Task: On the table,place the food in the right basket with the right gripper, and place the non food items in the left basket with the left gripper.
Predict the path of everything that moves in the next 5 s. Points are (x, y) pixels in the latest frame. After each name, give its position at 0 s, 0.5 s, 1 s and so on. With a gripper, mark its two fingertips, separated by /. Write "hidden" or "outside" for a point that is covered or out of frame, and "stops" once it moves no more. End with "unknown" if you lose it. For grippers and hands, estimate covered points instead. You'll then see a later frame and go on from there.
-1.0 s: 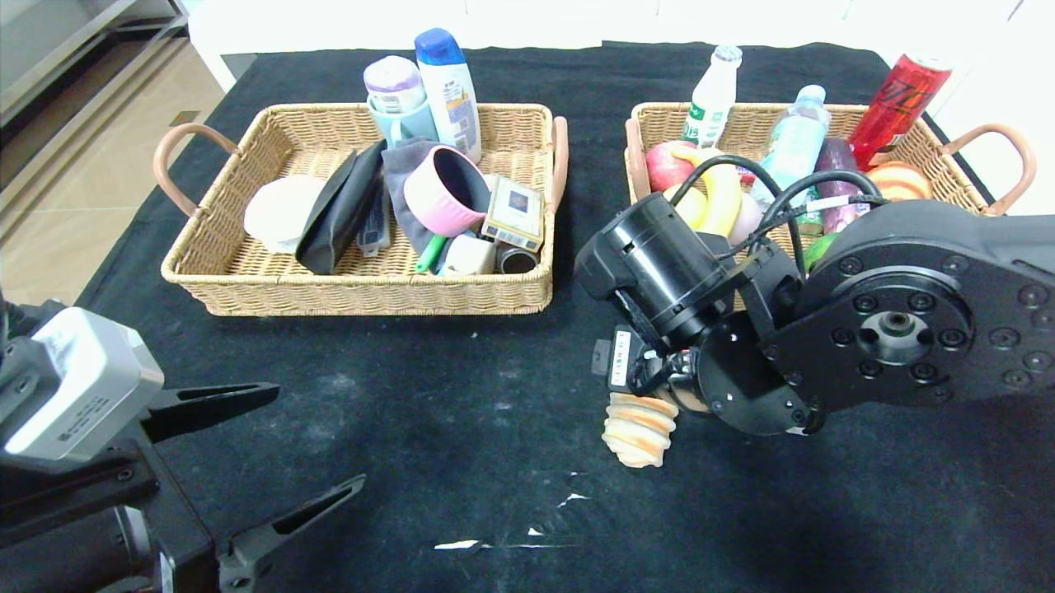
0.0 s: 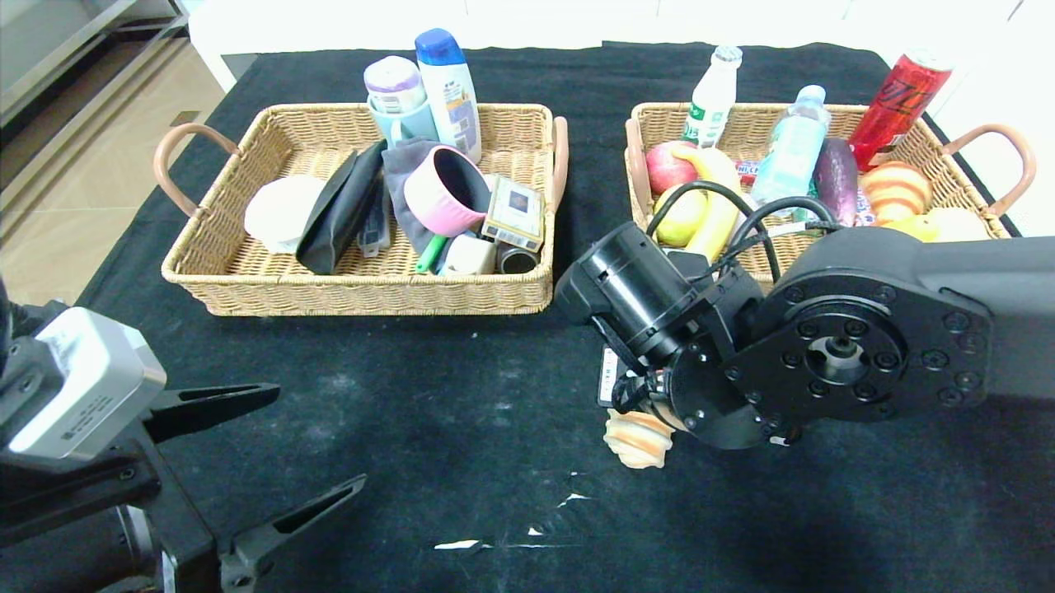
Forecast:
striped spiral bread roll: (649, 394) (649, 394) (649, 395) (651, 395) (656, 390) (675, 362) (706, 321) (739, 272) (777, 209) (813, 174) (820, 164)
robot's right gripper: (624, 376)/(672, 382) (635, 381)/(661, 384) (635, 384)/(660, 387) (635, 385)/(660, 387) (641, 372)/(662, 374) (659, 344)/(681, 344) (689, 309)/(712, 310) (727, 278)/(749, 278) (763, 199)/(784, 200) (806, 171)/(826, 174) (813, 151)/(831, 155)

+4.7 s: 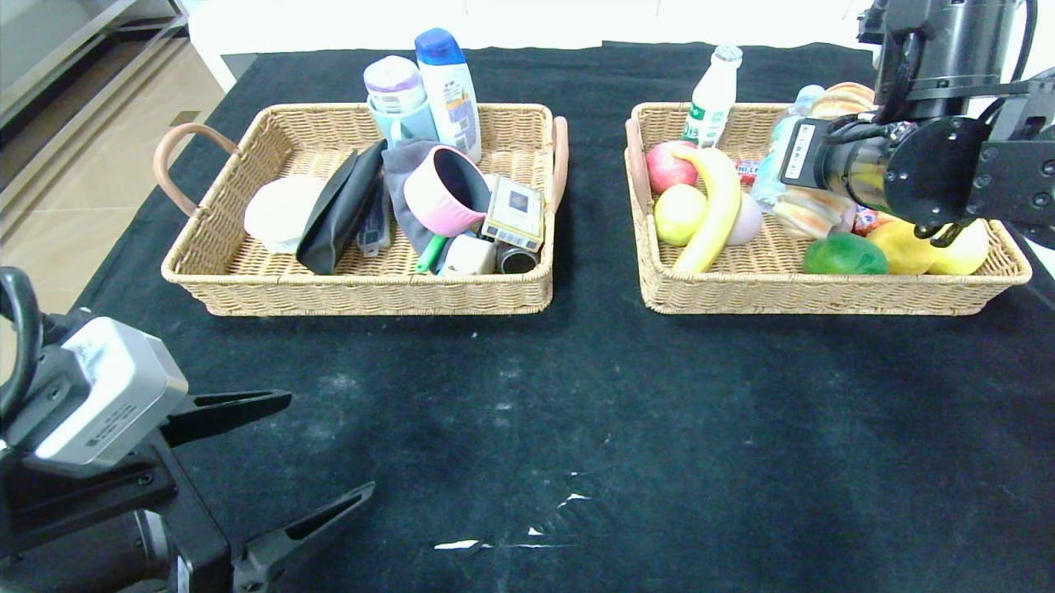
striped spiral bread roll: (828, 161) (813, 167) (806, 182) (808, 203) stops
robot's left gripper: (288, 402)/(363, 493) (288, 402)/(363, 493) (288, 402)/(363, 493) (289, 402)/(363, 494) (287, 401)/(362, 493) (274, 387)/(354, 475) (162, 351)/(269, 428) outside/(92, 531) outside outside outside
robot's right gripper: (817, 157)/(836, 159) (809, 157)/(827, 161) (783, 162)/(842, 173) (769, 160)/(848, 175) (768, 157)/(860, 172) (764, 199)/(867, 206) (805, 276)/(907, 249) (985, 412)/outside outside outside outside

